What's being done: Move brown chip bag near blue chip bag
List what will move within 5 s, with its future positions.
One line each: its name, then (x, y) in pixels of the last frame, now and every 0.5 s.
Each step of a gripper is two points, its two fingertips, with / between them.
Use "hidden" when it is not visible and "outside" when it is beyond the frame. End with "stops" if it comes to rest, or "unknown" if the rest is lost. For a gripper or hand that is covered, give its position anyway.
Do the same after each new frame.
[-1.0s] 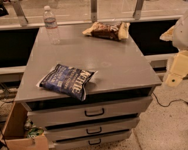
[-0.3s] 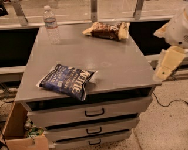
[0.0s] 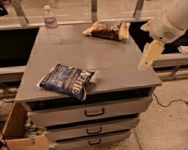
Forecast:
robot gripper: (141, 69)/(141, 28) (126, 55)/(131, 18) (120, 50)/(126, 15) (114, 49)/(122, 17) (106, 46)/(118, 18) (106, 43)/(120, 19) (107, 40)/(121, 19) (110, 33)/(116, 22) (111, 28)/(114, 23) (111, 24)/(114, 19) (113, 23)/(115, 18)

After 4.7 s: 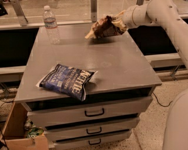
brown chip bag: (108, 27) (109, 28) (111, 31) (113, 36) (115, 40) (114, 47) (112, 53) (109, 55) (106, 58) stops
robot gripper: (112, 22)/(114, 18) (113, 23)/(115, 18) (115, 26)/(118, 21) (118, 30)/(121, 25) (121, 34)/(124, 29) (121, 42)/(124, 36) (120, 48)/(123, 42) (113, 56)/(120, 44) (107, 64)/(118, 46) (110, 67)/(132, 33) (123, 57)/(148, 18)

